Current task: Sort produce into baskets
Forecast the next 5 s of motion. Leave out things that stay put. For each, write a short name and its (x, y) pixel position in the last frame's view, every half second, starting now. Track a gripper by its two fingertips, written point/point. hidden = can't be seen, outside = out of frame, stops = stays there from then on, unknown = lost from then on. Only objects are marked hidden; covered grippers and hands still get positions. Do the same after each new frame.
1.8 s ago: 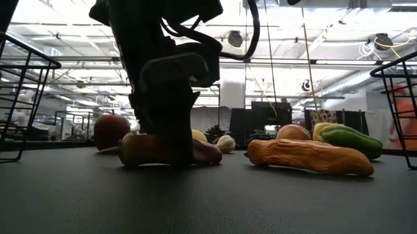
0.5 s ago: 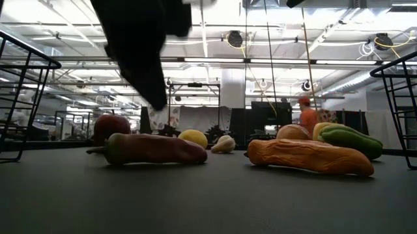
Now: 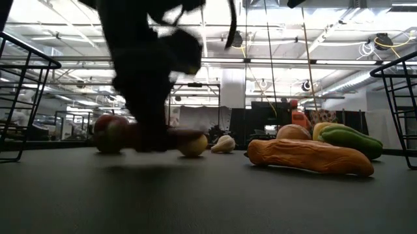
red chili pepper: (153, 136) (143, 148) (143, 148) (143, 136) (114, 35) (45, 2) hidden hidden hidden hidden hidden
left gripper: (156, 151)/(146, 148) (156, 155)/(149, 152) (153, 155)/(148, 152) (152, 141)/(149, 139) (124, 36)/(121, 37) outside outside outside outside outside outside
right gripper: (287, 5)/(291, 8) (287, 5)/(291, 8) (287, 5)/(291, 8) (287, 5)/(291, 8) (287, 6)/(291, 9) (287, 6)/(291, 9) (285, 7)/(289, 10) (282, 12)/(286, 15) (275, 35)/(281, 38) (269, 59)/(276, 61) (264, 86)/(275, 88)

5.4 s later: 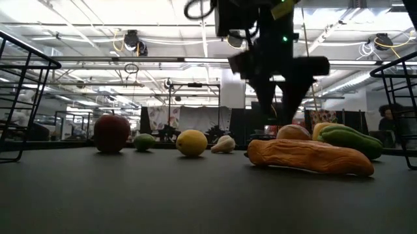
plump orange-brown vegetable: (294, 138) (294, 138) (298, 139) (279, 123) (204, 79) (103, 23) (52, 15) (11, 74) hidden hidden hidden
right gripper: (267, 116)/(289, 121) (274, 133)/(302, 139) (285, 143)/(309, 149) (270, 123)/(280, 127) outside outside (59, 19)/(51, 13) (66, 22)/(57, 16) outside (179, 30)/(180, 34) (219, 81)/(223, 83)

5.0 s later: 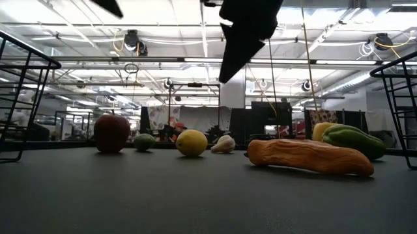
red apple: (111, 133) (111, 133) (111, 133) (111, 133) (111, 133) (111, 133) (111, 133) (111, 132) (111, 130) (109, 128) (112, 115)
left gripper: (120, 18)/(123, 17) (115, 61)/(122, 59) (109, 96)/(117, 94) (110, 107)/(117, 105) (112, 111)/(118, 109) (112, 114)/(118, 112) (112, 115)/(118, 113) (111, 113)/(116, 112) (110, 112)/(114, 111) (107, 109)/(111, 109) (109, 96)/(112, 95)
right gripper: (219, 81)/(223, 83) (226, 89)/(232, 91) (235, 85)/(241, 88) (236, 84)/(242, 87) (235, 84)/(241, 87) (236, 84)/(242, 87) (236, 84)/(242, 87) (236, 84)/(241, 87) (235, 83)/(241, 87) (226, 79)/(231, 83) (174, 71)/(192, 70)

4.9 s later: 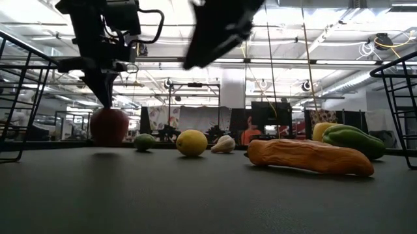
red apple: (109, 126) (119, 84) (122, 43) (116, 27) (110, 18) (107, 18) (105, 17) (104, 17) (106, 18) (121, 22) hidden
left gripper: (107, 108)/(110, 107) (114, 63)/(118, 62) (112, 22)/(117, 20) (102, 4)/(107, 3) outside outside outside outside outside outside outside
right gripper: (185, 68)/(201, 67) (142, 77)/(168, 79) (102, 68)/(133, 82) (99, 66)/(129, 83) (86, 32)/(114, 61) (86, 20)/(104, 44) (86, 18)/(102, 39) (86, 18)/(102, 39) (88, 18)/(104, 39) (103, 21)/(119, 43) outside

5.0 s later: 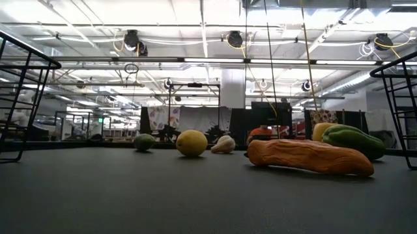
left gripper: outside outside outside outside outside outside outside (205, 99)/(201, 95) (206, 123)/(194, 117) (213, 129)/(193, 120) (205, 141)/(185, 132)

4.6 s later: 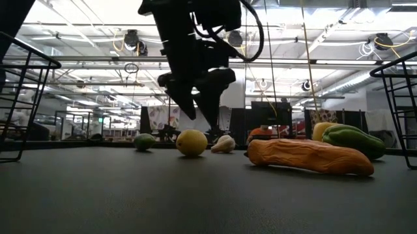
yellow lemon: (192, 143) (190, 143) (203, 128) (225, 102) (294, 18) hidden hidden (416, 29) hidden hidden hidden
left gripper: (214, 129)/(194, 120) (203, 144)/(183, 135) (212, 135)/(192, 125) (235, 108)/(216, 99) (305, 10)/(285, 19) outside (416, 3)/(411, 8) (411, 11)/(406, 18) (358, 20)/(353, 24) (225, 64)/(221, 60) (178, 74)/(177, 71)

